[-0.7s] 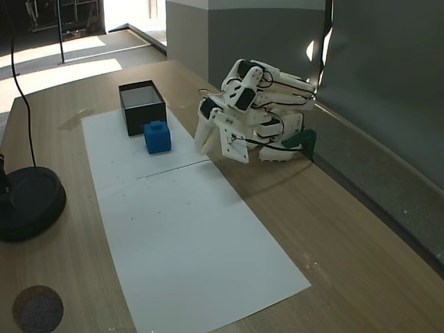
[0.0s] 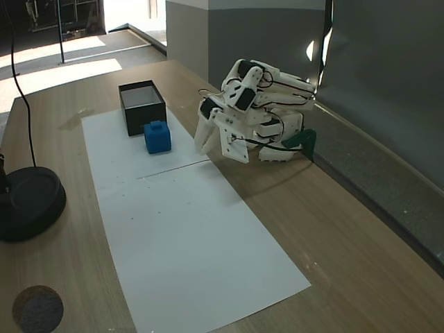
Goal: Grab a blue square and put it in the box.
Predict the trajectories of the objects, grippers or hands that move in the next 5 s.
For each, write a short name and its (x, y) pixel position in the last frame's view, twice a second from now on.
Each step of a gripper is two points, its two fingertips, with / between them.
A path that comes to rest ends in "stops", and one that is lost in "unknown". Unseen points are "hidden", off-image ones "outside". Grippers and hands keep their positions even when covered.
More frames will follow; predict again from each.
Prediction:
blue block: (157, 137) (157, 137) (157, 137) (157, 137) (157, 137) (157, 137) (150, 121) (143, 86) (141, 67) (143, 102) (144, 108)
gripper: (200, 154)/(200, 154) (200, 154)/(200, 154) (197, 152)/(196, 152) (175, 106)/(157, 87) (170, 110)/(145, 100) (171, 128)/(146, 126) (168, 138)/(155, 138) (139, 70)/(130, 64) (145, 69)/(137, 63) (146, 92)/(130, 83) (129, 63)/(128, 62)

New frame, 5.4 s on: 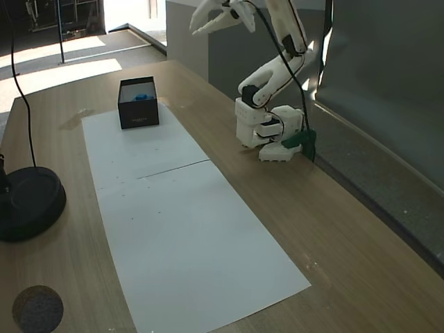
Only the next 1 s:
gripper: (184, 33)/(184, 33) (198, 51)/(198, 51) (174, 127)/(174, 127)

